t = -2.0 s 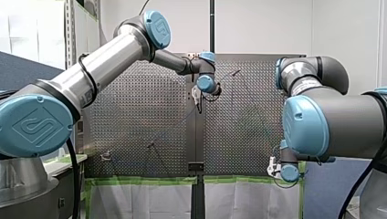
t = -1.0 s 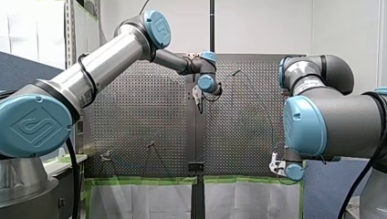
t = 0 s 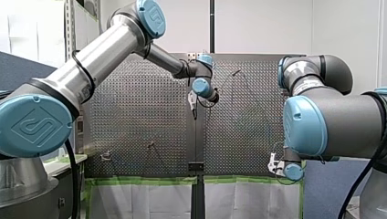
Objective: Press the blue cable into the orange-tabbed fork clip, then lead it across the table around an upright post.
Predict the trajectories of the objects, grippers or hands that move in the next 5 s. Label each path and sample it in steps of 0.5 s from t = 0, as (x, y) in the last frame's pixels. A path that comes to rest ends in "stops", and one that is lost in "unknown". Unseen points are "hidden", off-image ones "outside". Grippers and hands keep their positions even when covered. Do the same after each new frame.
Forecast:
blue cable: (200, 117) (201, 118) (201, 118) (203, 118) (203, 118) (204, 118) (206, 118) stops
robot's left gripper: (216, 97) (218, 100) (218, 98) (221, 94) (220, 92) (219, 92) (222, 89) (225, 81) (225, 59) (227, 53) (230, 63)

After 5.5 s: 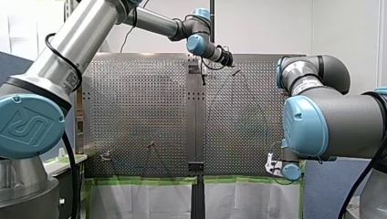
robot's left gripper: (232, 61) (230, 63) (226, 65) (220, 66) (216, 67) (218, 66) (218, 66) (216, 63) (213, 51) (206, 42) (203, 51)

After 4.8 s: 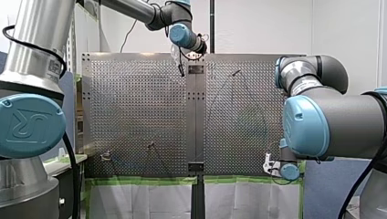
robot's left gripper: (203, 47) (203, 63) (202, 86) (199, 95) (195, 103) (190, 110) (184, 116) (172, 122) (168, 124) stops

